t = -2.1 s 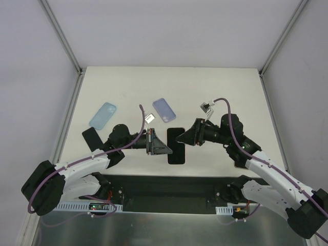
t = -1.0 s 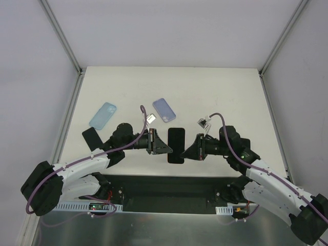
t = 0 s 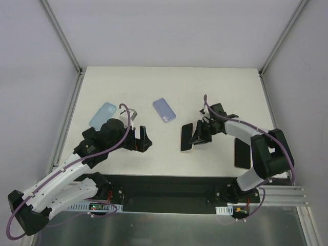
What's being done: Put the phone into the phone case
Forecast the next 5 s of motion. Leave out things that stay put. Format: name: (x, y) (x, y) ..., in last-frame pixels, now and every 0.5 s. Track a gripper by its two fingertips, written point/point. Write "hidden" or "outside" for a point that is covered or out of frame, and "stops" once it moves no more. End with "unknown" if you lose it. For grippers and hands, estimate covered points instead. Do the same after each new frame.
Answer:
robot's left gripper: (135, 138)/(152, 143) (130, 138)/(148, 140) (141, 113)/(156, 110) (149, 105)/(159, 102) (152, 114)/(160, 111) (154, 117)/(163, 115) (153, 119)/(163, 117) (151, 117)/(163, 114) (152, 115)/(163, 111) (154, 117)/(165, 113) (159, 114)/(162, 114)
robot's right gripper: (190, 144)/(191, 144) (193, 141)/(199, 143) (203, 137)/(218, 139) (206, 145)/(220, 146) (200, 132)/(200, 132) (195, 130)/(195, 130) (195, 126)/(195, 126) (195, 126)/(195, 126) (196, 127)/(196, 127) (196, 126)/(196, 126) (200, 115)/(211, 116)

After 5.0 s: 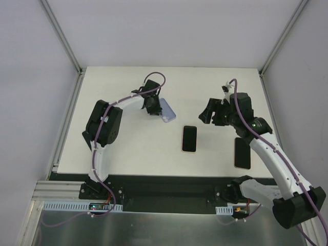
lavender phone case: (164, 110) (157, 126) (163, 145) (161, 152) (159, 152) (159, 150) stops
robot's left gripper: (159, 114)/(162, 114) (151, 127)/(152, 127) (157, 141)/(158, 142) (159, 143)/(159, 144) (160, 143)/(160, 144) (159, 123)/(159, 141) (104, 107)/(123, 113) (80, 141)/(98, 133) (86, 146)/(103, 138) (88, 144)/(101, 137) (91, 142)/(102, 135)
robot's right gripper: (200, 116)/(212, 117) (198, 129)/(214, 130) (179, 130)/(188, 129) (171, 142)/(179, 141) (194, 123)/(207, 126) (199, 124)/(214, 127) (203, 125)/(219, 128) stops

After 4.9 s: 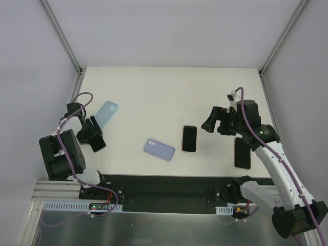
black phone: (95, 139) (103, 139) (121, 137) (128, 137) (129, 137) (136, 136) (162, 128) (181, 133) (186, 135) (188, 142) (189, 149)
robot's left gripper: (90, 142)/(101, 136) (100, 143)/(110, 136) (116, 138)/(125, 133) (124, 139)/(132, 135) (126, 139)/(134, 135) (125, 138)/(136, 132) (129, 144)/(139, 139) (134, 151)/(144, 146) (141, 148)/(146, 146) (147, 144)/(148, 144) (153, 142)/(154, 142)
robot's right gripper: (202, 126)/(218, 128) (194, 128)/(208, 130) (159, 129)/(167, 130) (136, 126)/(142, 128) (131, 131)/(135, 132) (136, 132)/(136, 132) (167, 122)/(167, 122) (184, 129)/(184, 129) (190, 132)/(190, 132) (190, 136)/(190, 136) (191, 144)/(191, 144)

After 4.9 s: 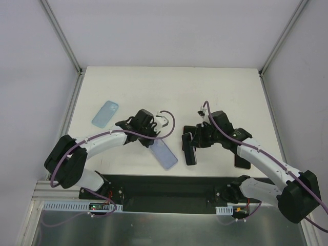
black phone: (189, 149) (189, 150) (183, 151) (169, 147) (166, 152) stops
robot's left gripper: (152, 142)/(153, 143) (153, 133)/(158, 142) (136, 114)/(151, 121) (141, 145)/(142, 144) (151, 152)/(151, 152) (153, 150)/(154, 150) (154, 151)/(155, 151) (153, 153)/(156, 153) (150, 146)/(158, 144) (153, 146)/(160, 144) (153, 148)/(160, 146)
robot's right gripper: (191, 144)/(191, 144) (191, 145)/(191, 145) (184, 146)/(184, 146) (170, 141)/(170, 141) (167, 146)/(167, 146) (165, 147)/(165, 147) (165, 148)/(165, 148) (164, 147)/(168, 147) (169, 145)/(175, 145) (173, 150)/(174, 150) (170, 152)/(171, 152)

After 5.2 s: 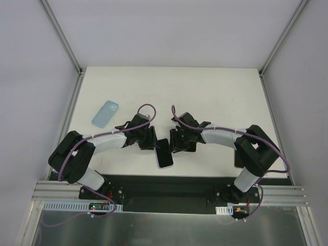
lavender phone case: (164, 154) (165, 154) (166, 155) (167, 156) (167, 156) (166, 156) (166, 156) (166, 156) (166, 153) (166, 147) (167, 145)
black phone: (164, 153) (165, 154) (166, 155) (167, 155) (167, 155) (166, 155) (166, 155) (166, 155) (166, 153) (166, 147) (167, 144)
robot's left gripper: (154, 148)/(160, 147) (157, 150)/(160, 149) (158, 151)/(160, 150) (159, 152)/(161, 151) (159, 152)/(161, 151) (160, 152)/(162, 151) (159, 153)/(162, 152) (159, 153)/(162, 152) (159, 154)/(163, 152) (158, 146)/(163, 146) (160, 144)/(164, 145)
robot's right gripper: (169, 152)/(173, 152) (167, 154)/(175, 154) (164, 155)/(173, 156) (166, 151)/(172, 154) (168, 152)/(171, 154) (169, 153)/(170, 154) (168, 152)/(170, 154) (169, 154)/(169, 154) (169, 153)/(169, 154) (169, 144)/(170, 144) (171, 142)/(172, 142)

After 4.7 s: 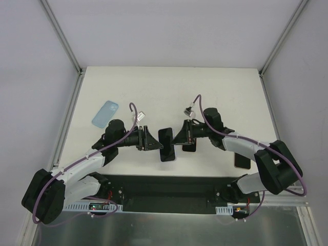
lavender phone case: (167, 145) (167, 144) (167, 145) (166, 146) (165, 147) (163, 146) (162, 150) (163, 158) (165, 159) (168, 158) (172, 157)
black phone: (167, 145) (167, 144) (167, 145) (166, 146) (165, 147) (163, 146) (162, 150) (163, 158) (165, 159) (168, 158) (172, 157)
robot's left gripper: (159, 145)/(163, 146) (160, 145)/(164, 146) (157, 147)/(162, 148) (163, 145)/(163, 145) (163, 144)/(163, 144) (160, 143)/(161, 143) (160, 146)/(160, 146) (162, 157)/(162, 158) (164, 156)/(164, 156) (166, 155)/(167, 155) (170, 156)/(171, 156)
robot's right gripper: (170, 143)/(170, 143) (172, 143)/(172, 143) (171, 143)/(171, 143) (168, 146)/(169, 147) (167, 158)/(169, 158) (168, 159)/(168, 159) (167, 156)/(168, 156) (170, 147)/(173, 146) (171, 149)/(173, 148) (175, 148)/(175, 148) (177, 146)/(177, 146)

